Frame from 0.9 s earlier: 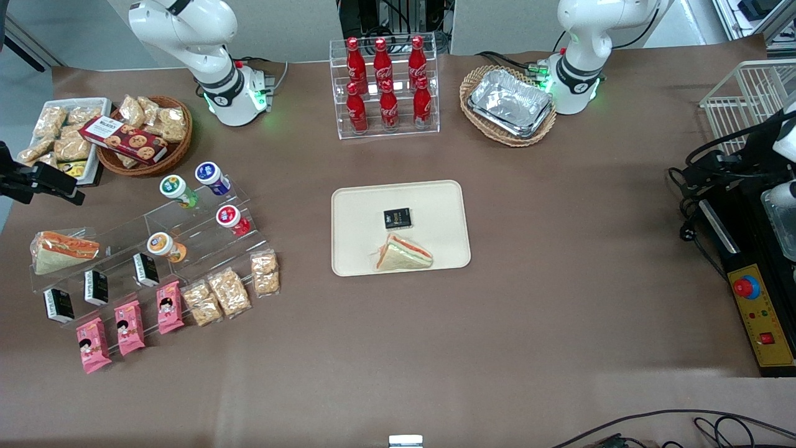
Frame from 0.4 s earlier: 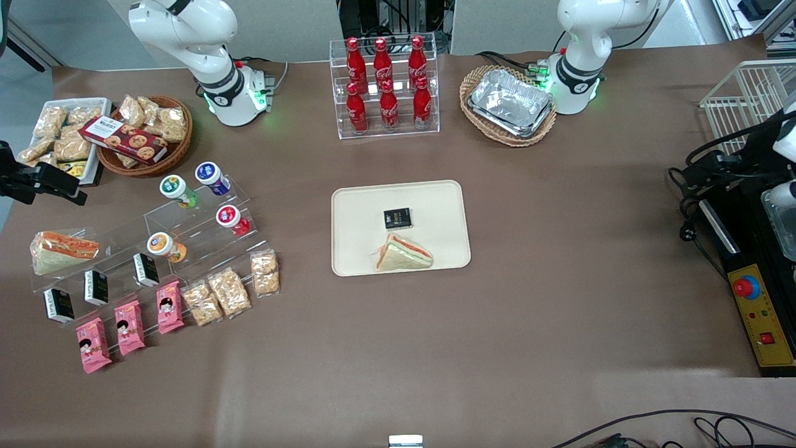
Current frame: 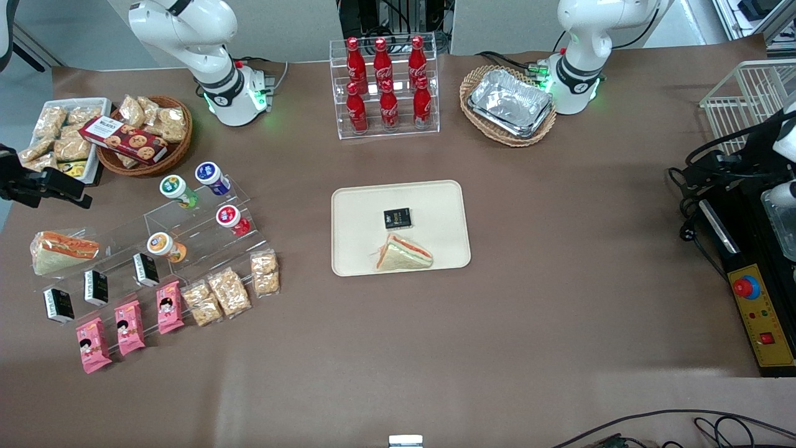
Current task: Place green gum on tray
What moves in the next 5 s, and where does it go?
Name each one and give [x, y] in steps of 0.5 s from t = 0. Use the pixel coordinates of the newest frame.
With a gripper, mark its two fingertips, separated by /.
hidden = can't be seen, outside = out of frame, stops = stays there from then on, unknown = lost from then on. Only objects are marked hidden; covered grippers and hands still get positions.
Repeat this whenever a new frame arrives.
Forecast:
gripper: [44, 203]/[90, 204] [56, 208]/[103, 204] [84, 163]/[126, 159] [87, 154]/[128, 151] [113, 171]/[150, 170] [141, 190]/[175, 190] [151, 193]/[183, 193] [157, 192]/[189, 192] [162, 192]/[190, 192] [168, 193]/[188, 193] [158, 190]/[179, 190]

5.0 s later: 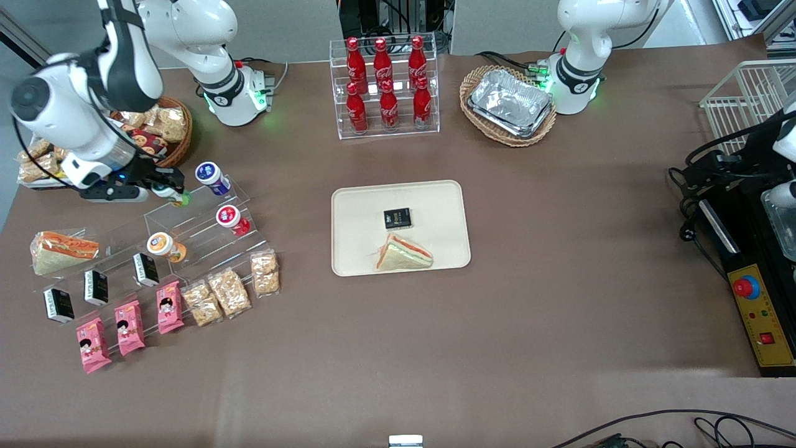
green gum bottle with white lid: [172, 190] [124, 164] [158, 149] [265, 162] [330, 190] [347, 209] stops
gripper: [160, 191]/[181, 191] [107, 163]/[132, 161] [143, 144]/[169, 143] [264, 144]/[288, 146] [321, 192]/[342, 195] [341, 208]/[361, 210] [346, 209]/[365, 210] [344, 212]/[365, 213] [340, 220]/[372, 222] [293, 235]/[331, 240] [167, 239]/[211, 243]

